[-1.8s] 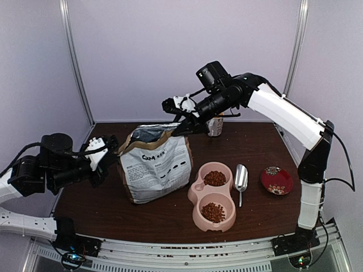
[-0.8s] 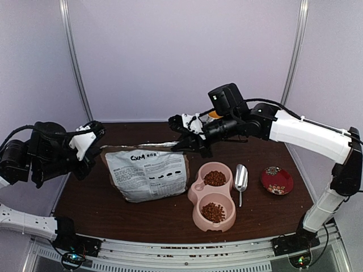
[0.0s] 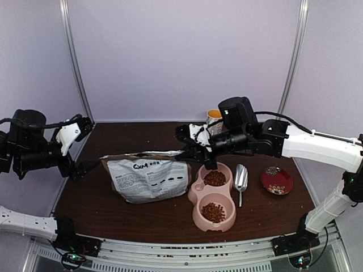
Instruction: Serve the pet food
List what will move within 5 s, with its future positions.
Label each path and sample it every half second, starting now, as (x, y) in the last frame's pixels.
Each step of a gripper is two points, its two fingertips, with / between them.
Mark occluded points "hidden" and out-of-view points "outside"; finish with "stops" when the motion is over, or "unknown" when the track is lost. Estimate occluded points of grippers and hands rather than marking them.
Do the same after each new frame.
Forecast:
robot's left gripper: (85, 135)/(100, 163) (105, 145)/(113, 170) (119, 157)/(121, 166) (120, 163)/(120, 163) (120, 165)/(120, 165) (121, 171)/(121, 171) (120, 176)/(120, 176) (118, 177)/(118, 177) (118, 170)/(119, 179) (122, 172)/(122, 175) (122, 170)/(122, 170)
robot's right gripper: (177, 157)/(177, 157) (179, 156)/(179, 156) (179, 156)/(179, 156) (180, 157)/(180, 157) (166, 161)/(165, 135) (138, 174)/(134, 147) (134, 176)/(132, 155) (134, 167)/(134, 167) (136, 166)/(136, 166) (137, 166)/(137, 166) (139, 167)/(139, 167)

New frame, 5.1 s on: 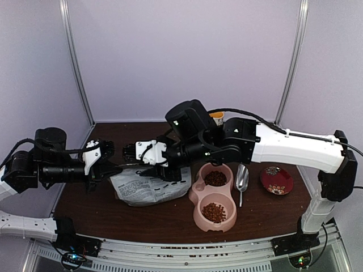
robot's right gripper: (142, 173)/(141, 161) (156, 177)/(155, 164) (159, 170)/(159, 163) (170, 163)/(170, 163) (179, 163)/(179, 161) (184, 166)/(184, 158) (184, 167)/(184, 158) (182, 160)/(182, 160) (173, 160)/(173, 149) (153, 165)/(153, 165) (150, 170)/(149, 160)

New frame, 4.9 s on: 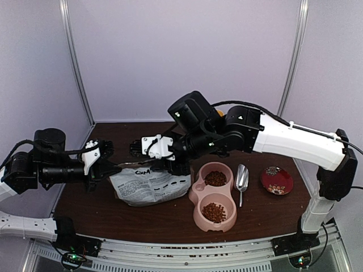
robot's left gripper: (120, 168)/(120, 168) (120, 169)/(120, 169) (118, 170)/(118, 170) (119, 168)/(121, 178) (128, 164)/(130, 173) (130, 166)/(130, 166) (127, 164)/(128, 164) (126, 161)/(129, 169) (132, 152)/(137, 171) (142, 155)/(146, 168) (151, 155)/(153, 162)
robot's right gripper: (152, 168)/(151, 161) (139, 172)/(138, 162) (136, 165)/(136, 165) (136, 165)/(136, 165) (139, 165)/(139, 165) (142, 166)/(142, 166) (155, 167)/(155, 155) (160, 160)/(160, 160) (166, 168)/(165, 153) (175, 157)/(175, 154) (175, 154)/(175, 154)

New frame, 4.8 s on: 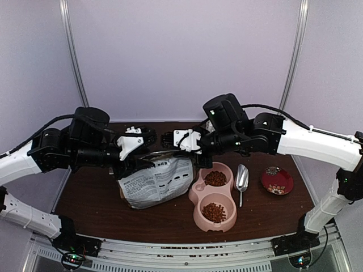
white and brown pet food bag: (155, 178) (156, 178) (156, 178) (151, 172) (140, 161) (119, 148) (109, 136) (107, 130) stops
robot's left gripper: (148, 152)/(151, 164) (152, 155)/(154, 161) (156, 161)/(156, 161) (152, 159)/(152, 160) (129, 137)/(129, 138) (110, 122)/(110, 122) (103, 108)/(103, 108) (99, 104)/(99, 104) (108, 106)/(108, 106) (105, 104)/(107, 101) (96, 98)/(103, 90)
robot's right gripper: (175, 154)/(175, 154) (176, 156)/(176, 156) (179, 159)/(179, 154) (184, 150)/(189, 126) (194, 127)/(209, 105) (206, 126)/(222, 109) (216, 132)/(233, 117) (219, 139)/(234, 127) (215, 143)/(230, 133) (212, 145)/(227, 135) (212, 141)/(228, 131)

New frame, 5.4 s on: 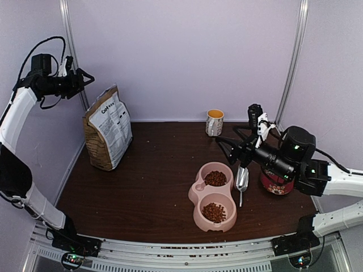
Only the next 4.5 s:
robot's left gripper: (85, 88)/(94, 80) (60, 111)/(77, 105) (53, 154)/(73, 147) (57, 160)/(75, 154) (63, 154)/(83, 151) (67, 148)/(87, 146) stops
robot's right gripper: (217, 138)/(233, 127) (248, 133)/(269, 124) (261, 139)/(284, 134) (266, 147)/(289, 145) (271, 146)/(292, 147) (271, 146)/(292, 147) (274, 141)/(294, 142) stops

